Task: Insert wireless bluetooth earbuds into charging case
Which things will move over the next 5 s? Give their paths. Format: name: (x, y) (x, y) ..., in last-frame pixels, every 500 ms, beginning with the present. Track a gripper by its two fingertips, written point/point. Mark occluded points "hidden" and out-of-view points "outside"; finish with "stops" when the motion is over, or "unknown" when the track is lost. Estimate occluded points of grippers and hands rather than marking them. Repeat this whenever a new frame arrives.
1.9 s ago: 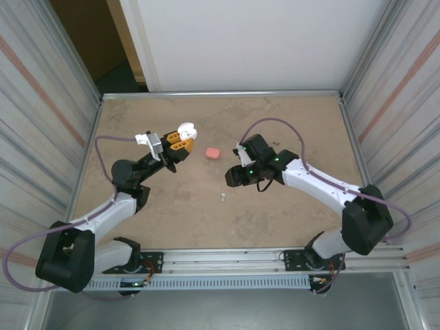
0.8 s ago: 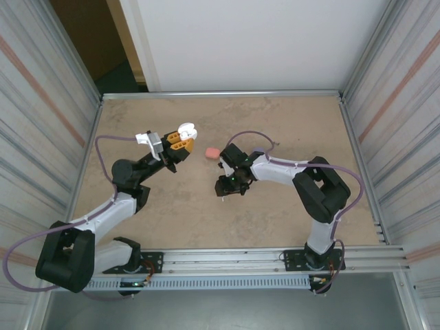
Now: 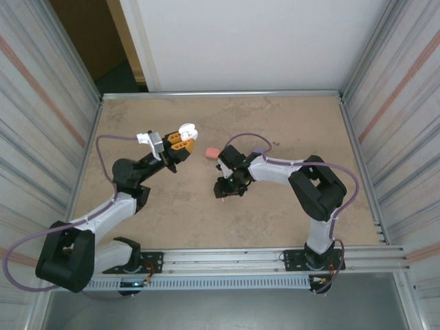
white round charging case: (188, 133) (188, 133) (188, 133) (194, 135) (201, 137) (204, 139) stops
robot's left gripper: (190, 135)/(193, 139) (191, 135)/(193, 139) (191, 135)/(193, 139) (195, 137)/(197, 142) (205, 142)/(207, 147) (207, 141)/(210, 145) stops
robot's right gripper: (217, 195)/(225, 194) (220, 195)/(224, 194) (219, 193)/(222, 193) (219, 175)/(222, 175) (224, 154)/(227, 153) (221, 138)/(224, 137) (212, 130)/(215, 129) (210, 130)/(214, 128) (210, 130)/(214, 128) (209, 132)/(213, 131) (208, 134)/(215, 131)

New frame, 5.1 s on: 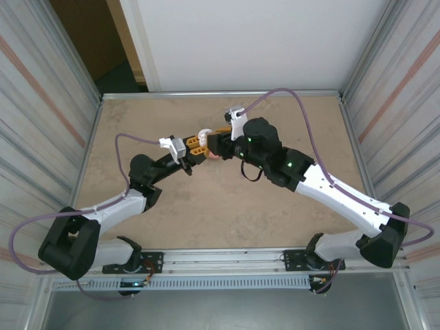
white round charging case: (206, 138) (206, 138) (208, 141) (211, 142) (213, 143) (214, 143) (215, 146) (214, 146) (212, 143) (208, 140) (202, 144)
robot's left gripper: (208, 140)/(210, 144) (208, 140)/(211, 145) (210, 143)/(211, 148) (216, 146)/(216, 151) (216, 146)/(217, 152) (217, 146)/(217, 151) (218, 146)/(218, 151) (217, 145)/(218, 150) (214, 143)/(214, 148) (210, 139)/(212, 144) (202, 143)/(204, 147)
robot's right gripper: (208, 133)/(216, 130) (230, 125)/(248, 119) (232, 139)/(243, 132) (220, 144)/(227, 135) (213, 145)/(218, 136) (213, 145)/(218, 137) (213, 145)/(218, 136) (216, 145)/(222, 135) (245, 132)/(259, 123) (245, 130)/(261, 124) (244, 133)/(262, 128)

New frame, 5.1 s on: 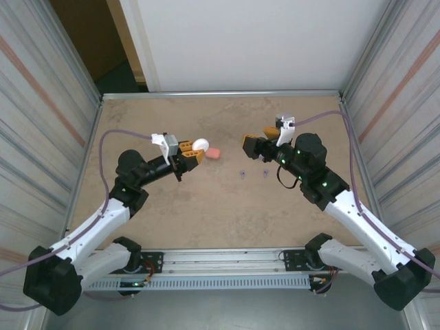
white round charging case: (200, 146) (201, 156) (202, 167) (204, 174) (205, 178) (206, 181) stops
robot's left gripper: (201, 146)/(203, 150) (199, 161)/(202, 163) (203, 171)/(205, 172) (206, 176)/(208, 176) (208, 182)/(211, 181) (208, 183)/(211, 183) (206, 183)/(212, 182) (202, 179)/(210, 178) (194, 163)/(205, 164) (180, 136)/(195, 139) (175, 111)/(190, 114)
robot's right gripper: (245, 133)/(264, 128) (251, 131)/(270, 126) (254, 130)/(273, 126) (255, 130)/(275, 127) (258, 131)/(278, 129) (259, 132)/(279, 130) (259, 132)/(280, 130) (260, 132)/(281, 131) (264, 132)/(285, 132) (262, 134)/(286, 133) (263, 135)/(287, 136)

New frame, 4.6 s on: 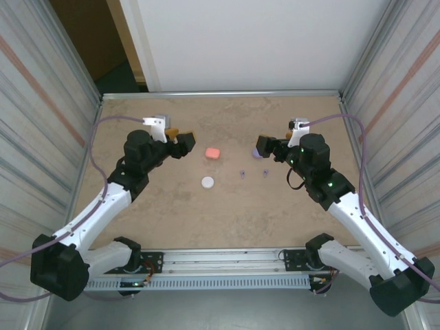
purple round charging case: (258, 153) (258, 153) (258, 153) (258, 153) (258, 153) (258, 153) (258, 153) (258, 153) hidden hidden (245, 143)
robot's left gripper: (179, 130)/(194, 132) (175, 112)/(189, 114) (171, 119)/(185, 120) (171, 120)/(184, 120) (166, 121)/(177, 120) (164, 121)/(175, 119) (166, 122)/(176, 120) (166, 122)/(177, 120) (167, 122)/(177, 120) (172, 121)/(182, 121) (186, 118)/(192, 123)
robot's right gripper: (262, 134)/(286, 134) (265, 134)/(289, 137) (266, 139)/(289, 144) (262, 151)/(283, 156) (253, 147)/(271, 151) (252, 148)/(267, 152) (255, 150)/(268, 154) (256, 152)/(269, 155) (258, 152)/(268, 154) (258, 145)/(268, 145) (242, 144)/(251, 136)

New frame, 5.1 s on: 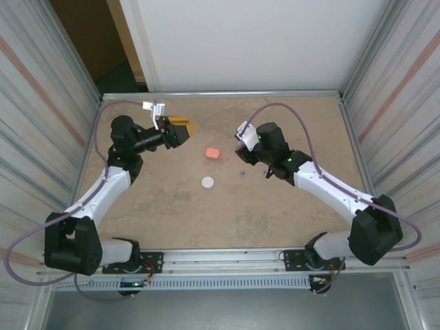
purple round charging case: (242, 143) (238, 142) (236, 142) (235, 142) (234, 142) (233, 141) (226, 137) (218, 139) (216, 141) stops
robot's left gripper: (189, 120)/(195, 126) (208, 127)/(212, 137) (222, 130)/(228, 138) (231, 133)/(236, 139) (236, 137)/(238, 141) (237, 138)/(239, 140) (226, 137)/(227, 139) (217, 139)/(218, 143) (216, 141)/(217, 145) stops
robot's right gripper: (239, 145)/(248, 137) (236, 142)/(243, 131) (233, 141)/(241, 129) (233, 141)/(241, 129) (233, 141)/(241, 129) (234, 142)/(243, 128) (238, 152)/(252, 133) (236, 154)/(248, 138) (229, 148)/(239, 134) (222, 142)/(230, 129) (221, 143)/(230, 129)

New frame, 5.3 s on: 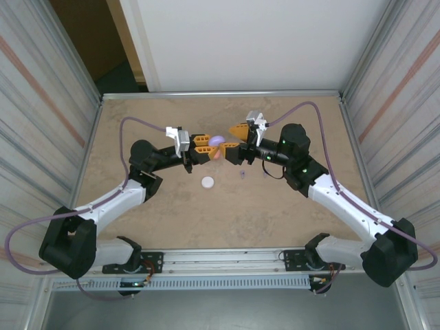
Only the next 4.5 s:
purple round charging case: (217, 143) (217, 143) (218, 143) (217, 143) (213, 143) (210, 144) stops
robot's left gripper: (217, 142)/(218, 147) (217, 143)/(218, 148) (218, 145)/(219, 150) (218, 145)/(219, 150) (213, 146)/(214, 151) (209, 146)/(211, 151) stops
robot's right gripper: (221, 142)/(230, 129) (221, 140)/(230, 126) (222, 136)/(231, 123) (223, 132)/(233, 119) (239, 130)/(256, 120) (252, 143)/(268, 142) (251, 154)/(264, 155) (244, 164)/(254, 166) (238, 168)/(247, 169) (237, 170)/(247, 171)

